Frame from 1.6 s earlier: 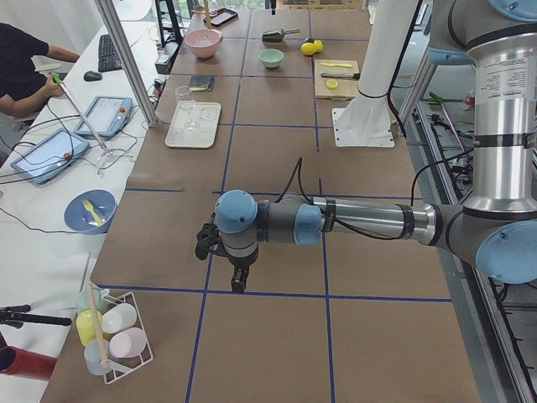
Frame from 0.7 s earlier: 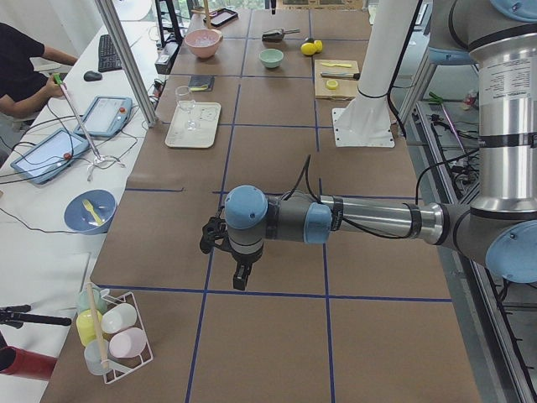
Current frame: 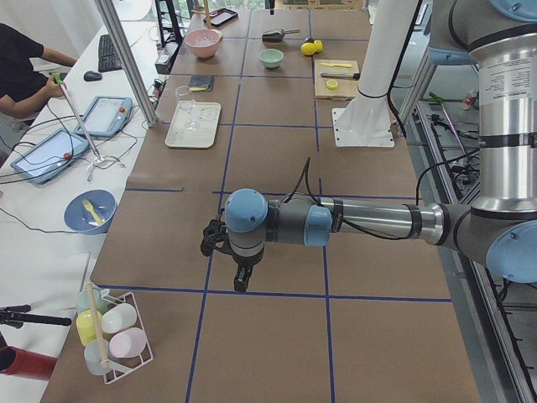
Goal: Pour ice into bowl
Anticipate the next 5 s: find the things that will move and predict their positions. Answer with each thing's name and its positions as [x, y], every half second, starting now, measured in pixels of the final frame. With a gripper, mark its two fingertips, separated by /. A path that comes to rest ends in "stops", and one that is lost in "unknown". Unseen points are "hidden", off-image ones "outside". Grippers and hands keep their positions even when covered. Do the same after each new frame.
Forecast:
green bowl: [271, 58] [271, 58] [271, 58] [271, 58] [271, 58] [271, 58] [271, 58] [271, 59] [270, 64] [268, 82] [265, 99]
robot's left gripper: [244, 285]/[253, 255] [242, 283]/[252, 254] [242, 280]/[252, 250] [237, 278]/[248, 249] [235, 277]/[248, 249] [235, 277]/[247, 249] [235, 277]/[247, 248] [235, 277]/[248, 249] [235, 277]/[248, 248] [235, 275]/[247, 247] [237, 264]/[250, 236]
robot's right gripper: [273, 18]/[272, 12] [273, 20]/[271, 14] [271, 25]/[270, 19] [271, 40]/[270, 34] [272, 51]/[273, 46] [273, 56]/[273, 51] [272, 58]/[273, 53] [273, 59]/[273, 57] [271, 58]/[271, 58] [266, 69]/[266, 69] [270, 99]/[270, 98]

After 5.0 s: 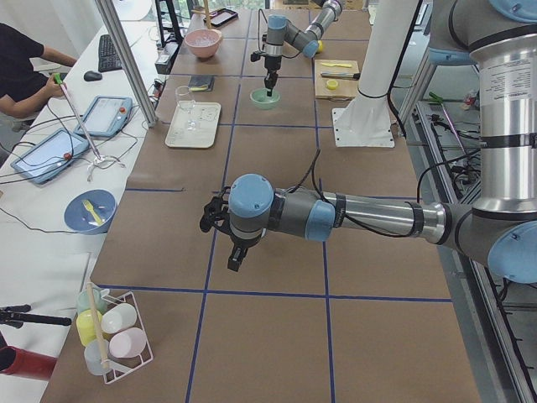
green bowl: [265, 98] [268, 108] [270, 118] [272, 128] stops
robot's left gripper: [237, 264]/[249, 236] [234, 250]/[249, 223] [231, 249]/[247, 223] [229, 252]/[245, 226] [226, 249]/[240, 223] [232, 235]/[244, 212] [241, 238]/[250, 216] [258, 238]/[263, 216] [264, 229]/[269, 207] [271, 232]/[274, 211] [272, 236]/[274, 215]
robot's right gripper: [270, 98]/[270, 97] [275, 120]/[276, 120] [278, 125]/[278, 124] [276, 125]/[279, 122] [265, 95]/[273, 92] [262, 83]/[270, 79] stops

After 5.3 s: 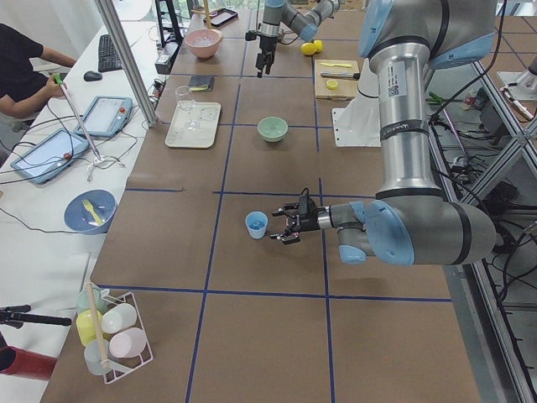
light blue cup: [257, 225] [257, 225] [257, 225] [257, 225] [256, 224] [255, 224] [253, 223] [250, 223] [248, 208] [247, 191] [247, 170]
robot's left gripper: [270, 236]/[272, 215] [268, 235]/[270, 215] [268, 237]/[270, 217] [265, 240]/[266, 220] [261, 243]/[261, 223] [255, 238]/[255, 218] [249, 238]/[250, 218] [245, 238]/[246, 219] [242, 236]/[243, 222] [240, 220]/[242, 206] [238, 178]/[244, 167]

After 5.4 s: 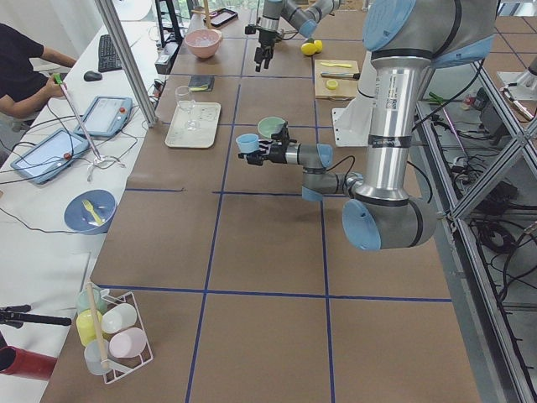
light blue cup: [248, 144] [257, 136] [266, 127] [270, 128] [272, 130] [274, 128] [275, 127] [274, 123] [273, 120] [272, 126] [271, 143]
robot's left gripper: [240, 151]/[246, 144] [249, 134]/[256, 130] [257, 129]/[264, 131] [259, 128]/[266, 134] [264, 125]/[271, 135] [266, 126]/[273, 137] [266, 125]/[273, 137] [266, 123]/[272, 136] [265, 120]/[272, 130] [263, 130]/[270, 133] [265, 146]/[269, 141]

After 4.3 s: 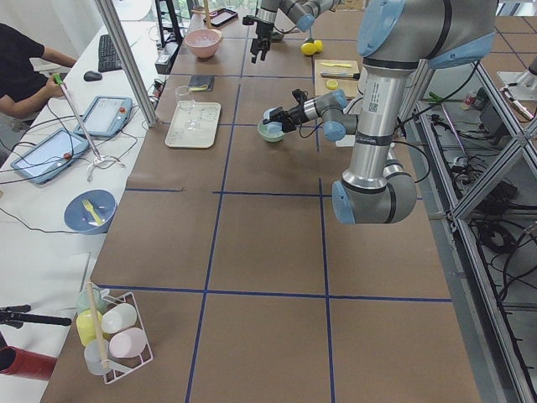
light blue cup: [273, 118] [272, 135] [270, 152] [267, 171] [263, 192] [259, 208] [257, 217] [255, 223] stops
robot's left gripper: [263, 124]/[270, 131] [264, 137]/[269, 135] [266, 160]/[268, 154] [265, 184]/[265, 175] [259, 207]/[258, 196] [255, 228]/[255, 214] [252, 235]/[252, 221] [250, 238]/[249, 224] stops

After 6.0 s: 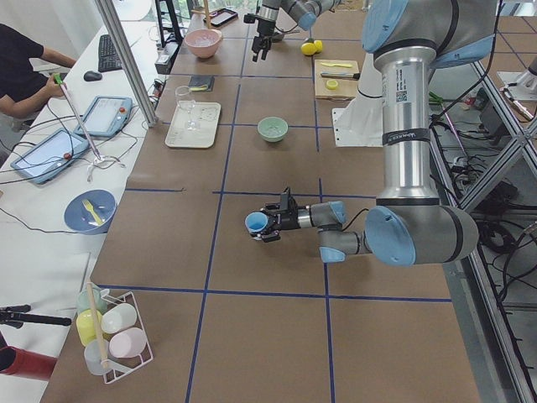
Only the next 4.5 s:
robot's left gripper: [252, 234]/[255, 215] [262, 245]/[267, 226] [272, 243]/[280, 224] [285, 248]/[295, 229] [286, 263]/[297, 245] [263, 276]/[277, 258] [223, 273]/[238, 252] [216, 260]/[228, 236] [219, 256]/[231, 232] [219, 255]/[230, 231]
robot's right gripper: [256, 65]/[264, 63] [257, 64]/[264, 62] [257, 64]/[264, 63] [257, 65]/[265, 63] [262, 69]/[269, 67] [272, 81]/[279, 79] [279, 100]/[284, 95] [273, 119]/[279, 112] [272, 126]/[278, 118] [274, 129]/[278, 122]

